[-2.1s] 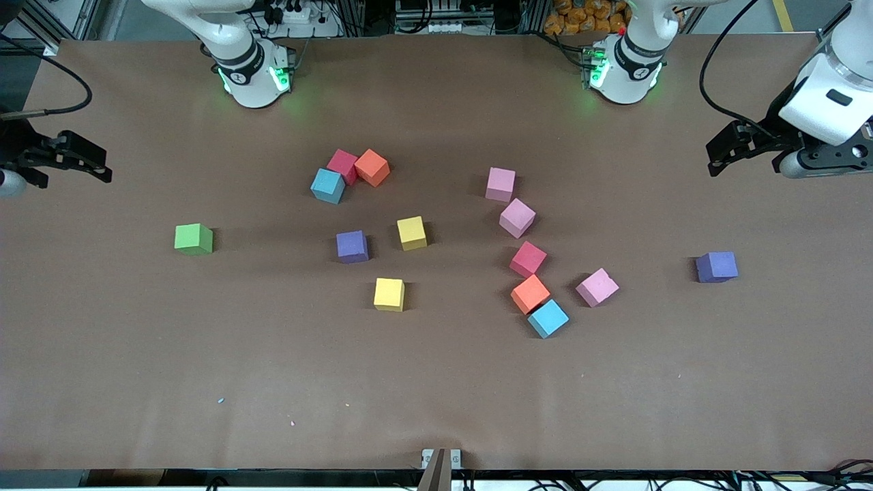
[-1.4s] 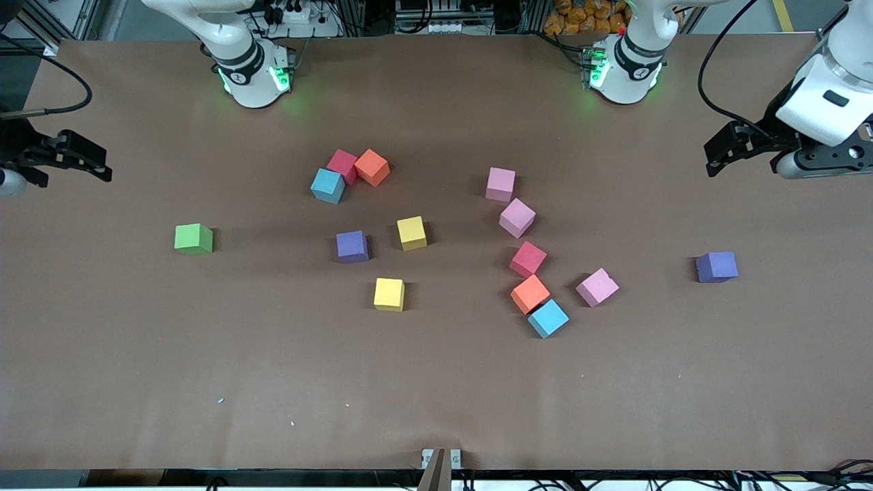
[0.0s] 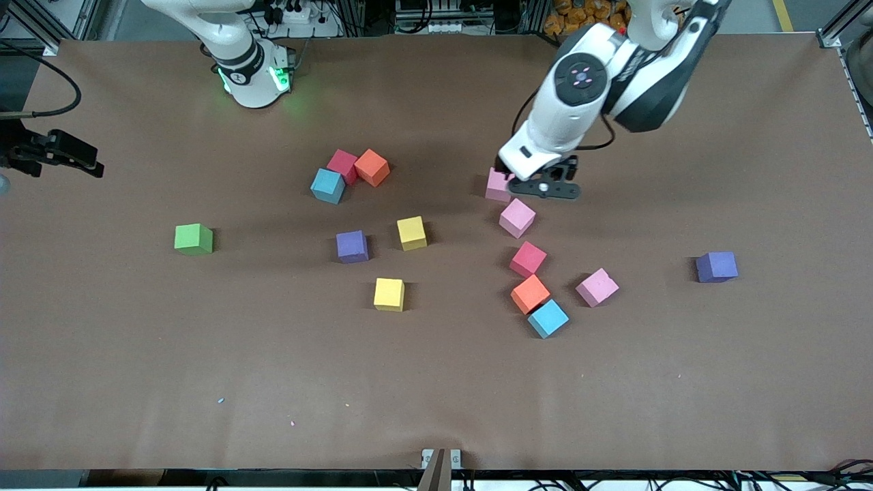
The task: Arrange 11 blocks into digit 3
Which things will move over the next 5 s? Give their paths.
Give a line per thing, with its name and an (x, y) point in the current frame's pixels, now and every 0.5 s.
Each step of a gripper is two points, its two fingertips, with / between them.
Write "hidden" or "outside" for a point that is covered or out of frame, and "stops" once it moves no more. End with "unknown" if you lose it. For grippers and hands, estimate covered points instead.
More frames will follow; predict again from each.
pink block: (501, 184) (501, 184) (501, 184) (501, 184) (501, 184) (498, 183) (487, 178) (467, 171) (460, 169) stops
robot's left gripper: (508, 178)/(549, 182) (485, 178)/(522, 182) (480, 177)/(516, 181) (481, 182)/(515, 185) (481, 182)/(515, 185) (487, 183)/(509, 184) (472, 179)/(493, 179) (454, 172)/(474, 172) (448, 170)/(469, 170) (444, 169)/(464, 168) (438, 170)/(471, 169)
robot's right gripper: (43, 171)/(100, 172) (43, 169)/(100, 170) (45, 167)/(102, 167) (46, 167)/(103, 167) (46, 167)/(103, 167) (46, 167)/(103, 167) (47, 167)/(104, 166) (76, 169)/(133, 164) (152, 196)/(205, 183) (240, 227)/(285, 217) (299, 256)/(338, 251)

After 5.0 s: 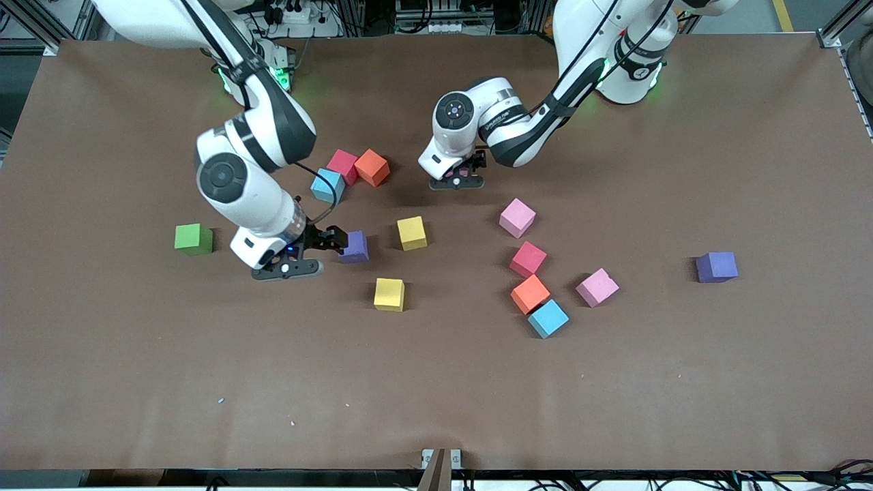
purple block: (352, 247) (352, 247) (352, 247) (352, 247) (352, 247) (352, 247) (367, 226) (385, 202) (401, 180) (403, 177) (410, 173)
robot's left gripper: (438, 170)/(471, 169) (439, 170)/(474, 168) (458, 184)/(494, 178) (494, 212)/(529, 197) (509, 226)/(537, 203) (511, 233)/(536, 208) (511, 236)/(534, 211) (506, 234)/(530, 209) (509, 232)/(528, 212) (511, 230)/(524, 215) (519, 230)/(529, 213)
robot's right gripper: (300, 256)/(339, 251) (315, 259)/(353, 254) (325, 253)/(361, 248) (330, 250)/(364, 245) (333, 251)/(364, 245) (340, 250)/(361, 246) (349, 233)/(369, 222) (368, 210)/(383, 194) (395, 189)/(402, 170) (400, 186)/(401, 167) (409, 182)/(409, 163)

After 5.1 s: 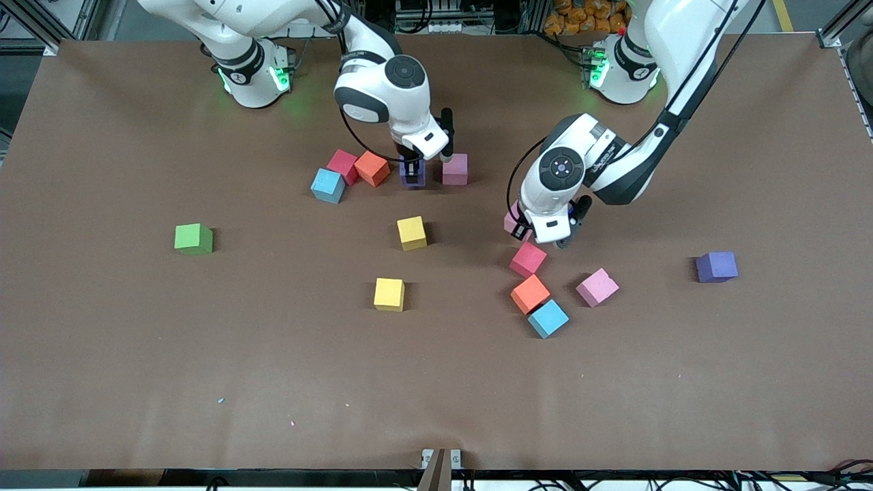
pink block: (520, 220) (511, 212) (506, 205) (506, 198) (505, 194) (501, 190) (497, 188) (492, 186) (486, 183) (484, 180) (482, 177)
purple block: (412, 172) (421, 168) (423, 168) (426, 169) stops
robot's left gripper: (520, 231)/(529, 213) (512, 223)/(518, 204) (510, 215)/(512, 195) (510, 207)/(511, 187) (509, 204)/(511, 184) (505, 201)/(507, 181) (499, 196)/(500, 177) (496, 196)/(496, 177) (489, 191)/(489, 173) stops
robot's right gripper: (412, 181)/(412, 162) (421, 176)/(421, 158) (421, 177)/(422, 159) (425, 179)/(426, 160) (429, 177)/(431, 158) (429, 176)/(431, 157) (431, 176)/(433, 157) (431, 177)/(433, 158) (431, 178)/(434, 156) stops

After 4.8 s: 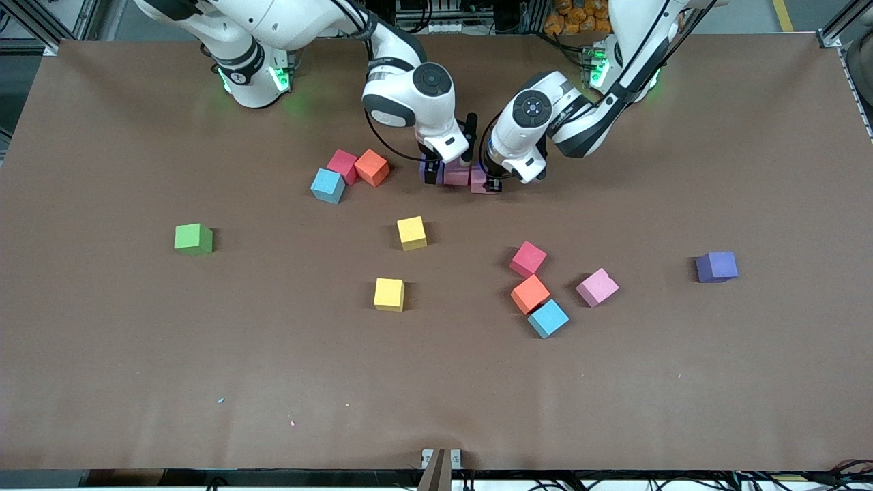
robot's left gripper: (487, 187)/(487, 169) (485, 183)/(484, 165) (483, 181)/(482, 163) (482, 181)/(482, 163) (483, 186)/(482, 156) (478, 184)/(479, 152) (478, 183)/(478, 151) (476, 184)/(478, 151) (480, 187)/(485, 154) (492, 199)/(501, 165) (509, 213)/(522, 179)
robot's right gripper: (431, 181)/(436, 151) (427, 174)/(433, 143) (396, 173)/(412, 143) (366, 185)/(388, 157) (361, 179)/(383, 153) (360, 175)/(381, 150) (363, 172)/(383, 147) (363, 172)/(384, 147) (365, 172)/(385, 147) (369, 170)/(383, 151) (369, 171)/(381, 158)

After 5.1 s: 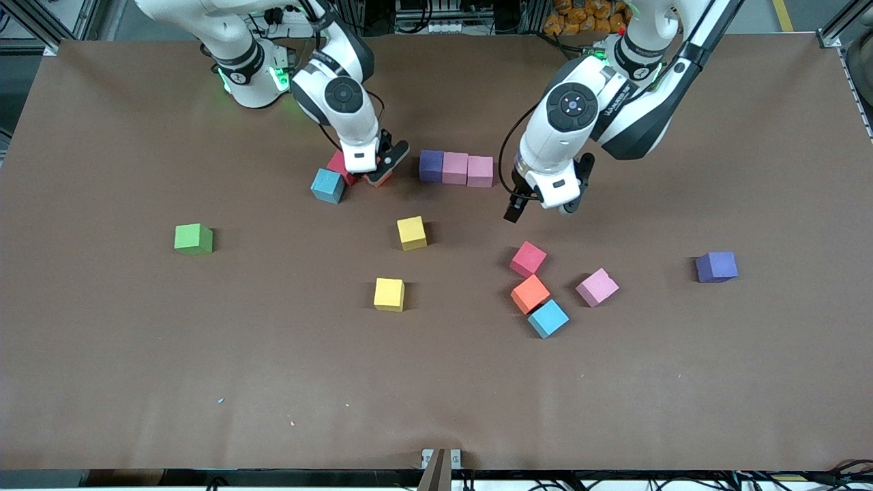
orange block: (377, 168) (384, 177) (392, 186) (409, 188) (423, 189) stops
robot's left gripper: (511, 216)/(524, 181) (520, 237)/(535, 203) (529, 261)/(546, 228) (532, 270)/(551, 238) (529, 276)/(550, 246) (526, 281)/(548, 251) (524, 278)/(546, 250) (523, 271)/(546, 244) stops
robot's right gripper: (366, 175)/(379, 162) (368, 185)/(385, 176) (378, 188)/(398, 182) (397, 186)/(417, 183) (411, 188)/(431, 186) (415, 187)/(434, 185) (418, 188)/(437, 188) stops

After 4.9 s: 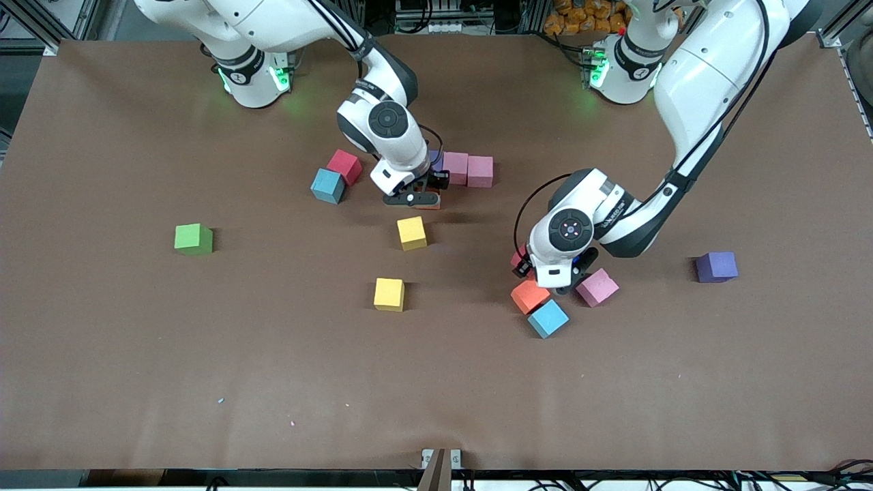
red block: (528, 261) (529, 261) (530, 264) (531, 265) (532, 266) (534, 267) (536, 270) (539, 272) stops
robot's left gripper: (523, 267)/(543, 243) (525, 265)/(539, 249) (527, 269)/(539, 253) (527, 269)/(540, 254) (528, 272)/(540, 256) (531, 275)/(543, 259) (534, 279)/(547, 263) stops
robot's right gripper: (417, 193)/(436, 193) (417, 192)/(435, 192) (418, 193)/(436, 193) (418, 193)/(436, 193) (416, 193)/(438, 193) (411, 193)/(444, 192) (403, 196)/(439, 194) (390, 212)/(426, 208) (387, 230)/(423, 224) (391, 243)/(426, 236) (394, 242)/(428, 235)

